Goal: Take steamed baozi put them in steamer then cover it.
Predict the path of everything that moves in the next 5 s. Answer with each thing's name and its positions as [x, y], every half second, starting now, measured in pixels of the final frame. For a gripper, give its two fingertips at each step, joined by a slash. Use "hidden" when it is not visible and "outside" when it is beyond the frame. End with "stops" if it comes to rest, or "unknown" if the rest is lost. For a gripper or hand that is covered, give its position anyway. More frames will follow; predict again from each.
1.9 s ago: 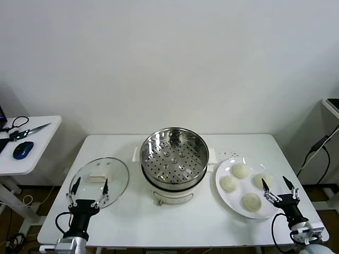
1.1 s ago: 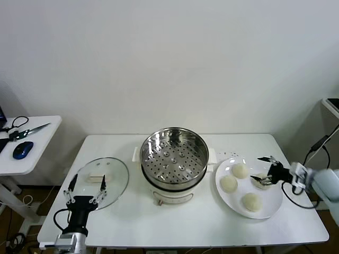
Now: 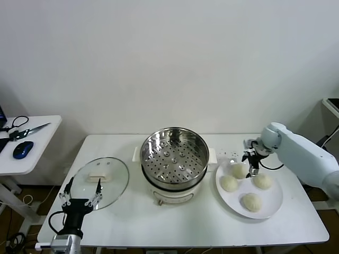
white baozi: [240, 170] [240, 170] [238, 169] [226, 139] [202, 124] [179, 132] [175, 144] stops
robot's right gripper: [243, 163]/[246, 179] [241, 165]/[244, 180] [240, 161]/[244, 175] [223, 129]/[232, 143] [187, 119]/[203, 128] [170, 135]/[186, 138] [169, 147]/[185, 148] [167, 145]/[185, 146] [188, 126]/[206, 136] [232, 144]/[240, 163] [238, 171]/[242, 190]

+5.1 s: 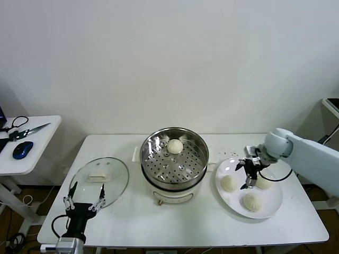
white baozi: [229, 184] [229, 184] [229, 182] [228, 164] [202, 135] [176, 137] [160, 155] [160, 162] stops
robot's right gripper: [236, 173]/[240, 191] [229, 177]/[232, 194] [229, 178]/[232, 192] [233, 151]/[235, 166] [203, 119]/[204, 134] [166, 135]/[168, 150] [160, 153]/[162, 168] [161, 152]/[165, 169] [193, 137]/[199, 155] [235, 161]/[243, 181] [257, 187]/[265, 208]

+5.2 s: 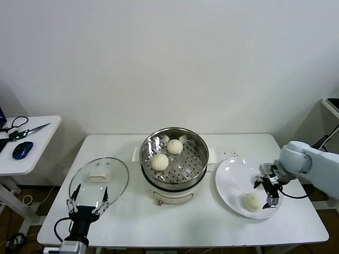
white baozi: [252, 202] [252, 202] [251, 201] [246, 168] [211, 155] [186, 156] [180, 172] [178, 175] stops
robot's right gripper: [255, 189]/[263, 210] [249, 192]/[257, 211] [249, 193]/[255, 209] [239, 159]/[250, 173] [198, 137]/[216, 143] [177, 161]/[195, 160] [173, 177]/[190, 174] [170, 175]/[191, 171] [177, 153]/[198, 157] [225, 136]/[237, 153] [260, 161]/[267, 180]

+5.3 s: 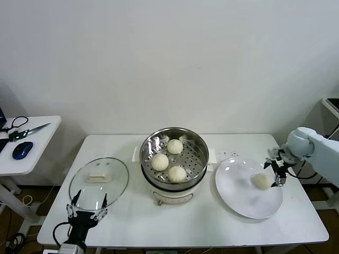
white baozi: [263, 181] [263, 181] [262, 180] [243, 157] [225, 133] [198, 132] [189, 150] [190, 159] stops
robot's left gripper: [81, 189]/[106, 193] [80, 191]/[105, 194] [80, 190]/[105, 193] [82, 190]/[107, 193] [88, 186]/[113, 190] [91, 184]/[116, 189] [88, 183]/[113, 188] [88, 182]/[113, 187] [88, 182]/[112, 186] [83, 180]/[108, 185] [80, 178]/[105, 183]
robot's right gripper: [267, 170]/[273, 189] [264, 173]/[269, 191] [263, 175]/[267, 190] [256, 166]/[259, 179] [227, 128]/[229, 142] [200, 128]/[202, 142] [190, 145]/[193, 159] [191, 152]/[194, 167] [190, 146]/[193, 163] [192, 126]/[192, 145] [203, 117]/[194, 135]

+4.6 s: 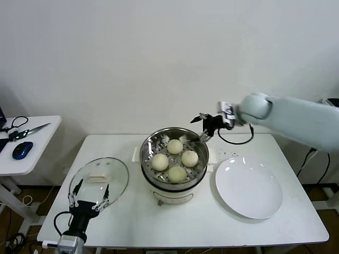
glass lid with white handle: [99, 183] [99, 183] [99, 183] [99, 183] [99, 183] [99, 183] [99, 183] [99, 183] [92, 182] [84, 170] [98, 159]
robot's left gripper: [83, 179]/[108, 184] [78, 177]/[104, 183] [78, 171]/[97, 182] [93, 170]/[98, 185] [96, 167]/[98, 180] [95, 162]/[97, 175] [96, 160]/[99, 171] [97, 166]/[98, 169] [92, 164]/[92, 166] [74, 155]/[75, 156] [92, 135]/[93, 136]
robot's right gripper: [193, 123]/[192, 143] [208, 118]/[197, 134] [233, 130]/[216, 140] [257, 151]/[238, 156] [266, 159]/[247, 163] [267, 164]/[247, 168] [267, 168]/[248, 173] [265, 170]/[247, 175] [267, 169]/[248, 174] [267, 167]/[248, 172] [268, 166]/[249, 171]

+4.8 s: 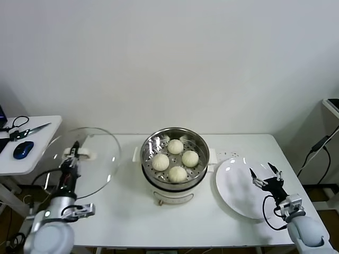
glass lid with white handle: [79, 163] [126, 152] [160, 150] [176, 153] [175, 155] stops
robot's left gripper: [76, 143]/[77, 144] [123, 127]/[123, 128] [162, 125]/[162, 127] [175, 131]/[175, 133] [174, 132]/[174, 134] [174, 134]/[174, 135] [174, 134]/[174, 135] [173, 135]/[173, 136] [169, 131]/[170, 142] [157, 134]/[163, 151] [104, 146]/[122, 159]
robot's right gripper: [268, 166]/[250, 171] [268, 166]/[250, 171] [269, 166]/[250, 171] [269, 166]/[250, 171] [268, 166]/[250, 171] [268, 165]/[249, 170] [267, 165]/[249, 170] [267, 165]/[248, 170] [266, 165]/[248, 170] [265, 163]/[246, 169] [260, 164]/[242, 169]

